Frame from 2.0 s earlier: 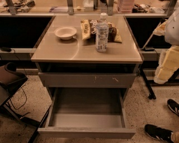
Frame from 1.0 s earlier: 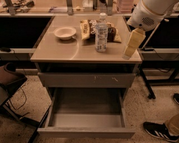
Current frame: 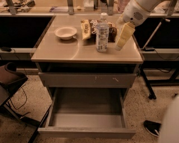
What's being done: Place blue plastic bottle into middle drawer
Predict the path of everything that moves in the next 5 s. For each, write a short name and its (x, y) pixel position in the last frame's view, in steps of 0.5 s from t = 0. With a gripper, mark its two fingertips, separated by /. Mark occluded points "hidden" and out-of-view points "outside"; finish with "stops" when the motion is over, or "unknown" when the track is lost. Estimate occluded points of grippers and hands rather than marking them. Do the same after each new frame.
clear plastic bottle with blue label: (102, 34) (102, 34) (93, 38) (79, 45) (76, 48) stops
robot gripper with yellow fingers: (117, 49)/(117, 22) (111, 46)/(113, 25) (103, 46)/(105, 28) (93, 46)/(93, 30) (90, 46)/(90, 31) (87, 45)/(87, 27) (85, 44)/(86, 25) (83, 45)/(84, 24) (77, 46)/(76, 21) (70, 50)/(75, 33) (66, 51)/(75, 37)

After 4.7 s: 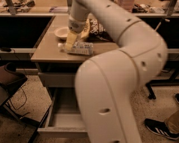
clear plastic bottle with blue label: (77, 48) (77, 48) (77, 48) (77, 48) (77, 48) (77, 48) (77, 47) (81, 48) (86, 45) (104, 60) (109, 67)
robot gripper with yellow fingers: (67, 51)/(75, 37) (65, 51)/(75, 37) (66, 53)/(77, 39) (68, 57)/(76, 41) (68, 58)/(76, 42) (69, 56)/(75, 43) (70, 54)/(74, 43) (71, 53)/(76, 42) (72, 47)/(78, 36) (89, 60)/(95, 50) (93, 67)/(99, 57)

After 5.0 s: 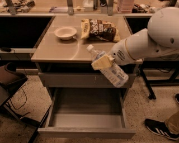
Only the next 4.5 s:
clear plastic bottle with blue label: (109, 67) (110, 88) (110, 96) (110, 99) (110, 103) (109, 106) (104, 104) (103, 107) stops
robot gripper with yellow fingers: (93, 67)/(99, 57) (96, 86)/(101, 78) (99, 93)/(103, 87) (100, 96)/(103, 91) (100, 100)/(105, 95) (100, 102)/(106, 97) (98, 101)/(106, 97) (97, 104)/(104, 100) stops

